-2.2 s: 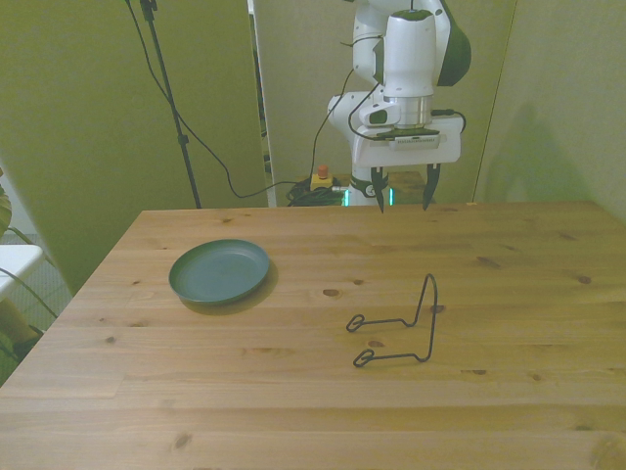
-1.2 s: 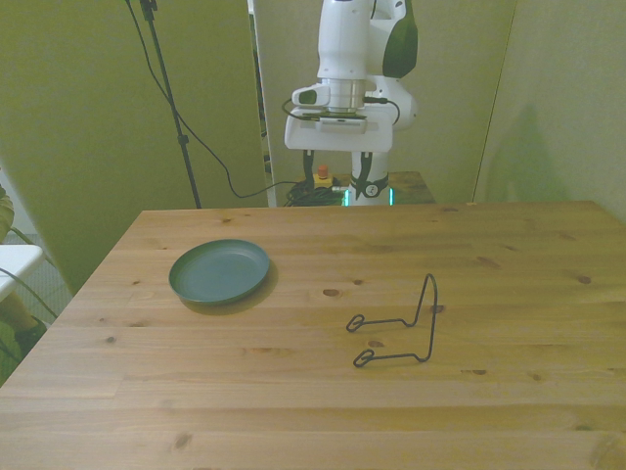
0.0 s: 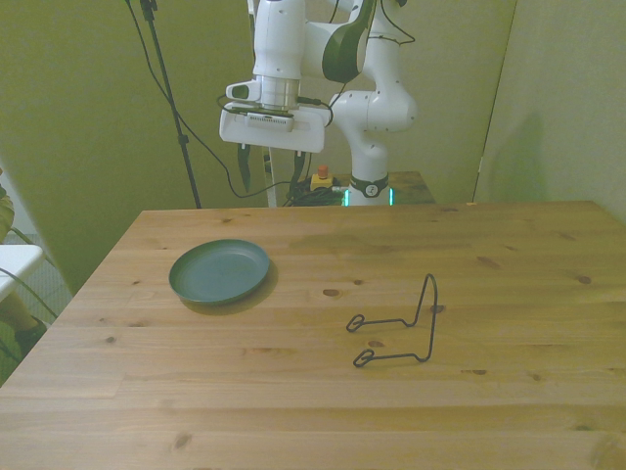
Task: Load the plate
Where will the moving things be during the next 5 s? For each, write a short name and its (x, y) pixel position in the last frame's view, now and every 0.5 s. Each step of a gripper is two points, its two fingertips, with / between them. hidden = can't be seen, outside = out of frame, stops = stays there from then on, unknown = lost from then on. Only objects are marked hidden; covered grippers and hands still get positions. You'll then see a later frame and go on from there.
robot gripper: (247, 193)/(291, 200) (218, 207)/(260, 216) (206, 232)/(249, 240) (216, 246)/(260, 254) (223, 253)/(266, 260) (228, 257)/(271, 264) (234, 259)/(279, 265) (241, 263)/(285, 270) (244, 265)/(288, 271) (243, 267)/(282, 273) (242, 269)/(276, 274)

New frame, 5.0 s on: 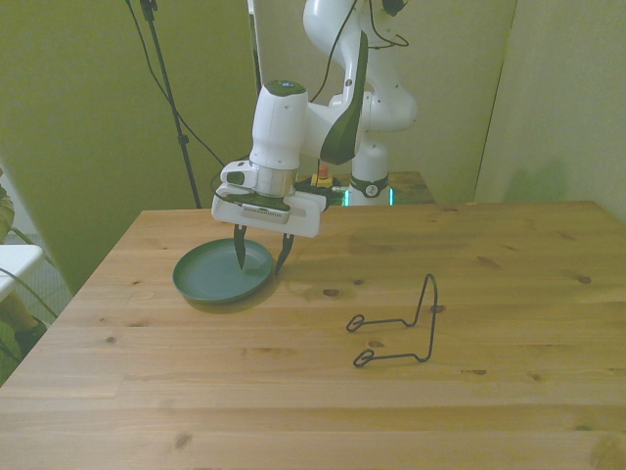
green plate: (223, 271) (217, 270) (211, 268) (208, 267) (208, 266) (216, 263) (231, 257) (246, 250) (269, 252) (297, 258) (326, 262)
robot gripper: (242, 269)/(276, 274) (245, 270)/(267, 274) (248, 272)/(258, 273) (249, 269)/(253, 270) (248, 263)/(252, 264) (254, 249)/(258, 251) (269, 234)/(273, 236) (283, 219)/(288, 220) (303, 211)/(308, 213) (329, 209)/(334, 210) (355, 207)/(361, 208)

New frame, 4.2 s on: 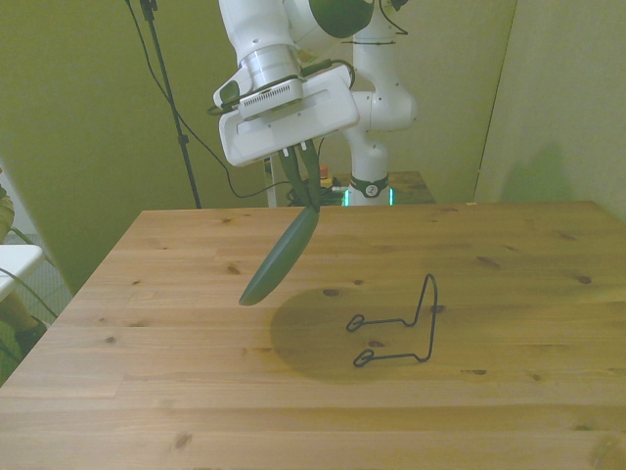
green plate: (280, 256) (308, 259) (337, 263) (364, 266) (380, 266) (387, 267) (393, 268) (396, 270) (393, 273) (389, 276) (387, 278)
robot gripper: (313, 211)/(318, 211) (340, 208)/(345, 209) (366, 206)/(372, 207) (391, 204)/(397, 204) (406, 201)/(412, 202) (410, 202)/(416, 203) (415, 204)/(421, 203) (416, 207)/(422, 206) (412, 211)/(417, 210) (408, 214)/(414, 213) (406, 216)/(412, 215)

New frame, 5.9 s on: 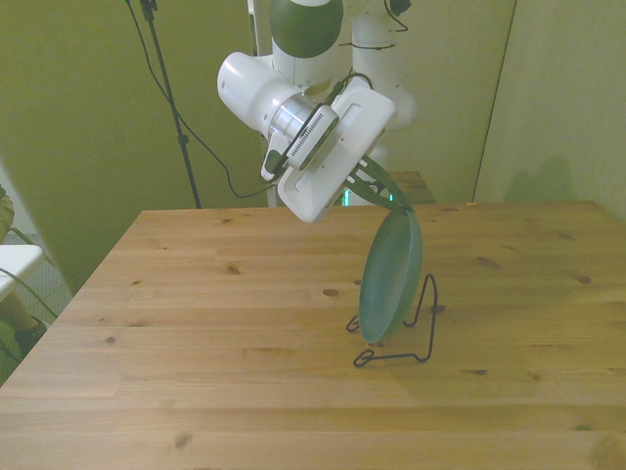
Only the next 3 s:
green plate: (390, 275) (397, 275) (401, 276) (401, 280) (399, 284) (398, 290) (398, 293)
robot gripper: (409, 212)/(415, 211) (414, 210)/(420, 209) (417, 210)/(423, 210) (416, 216)/(422, 215) (413, 222)/(419, 221) (412, 229)/(418, 228) (412, 232)/(418, 231)

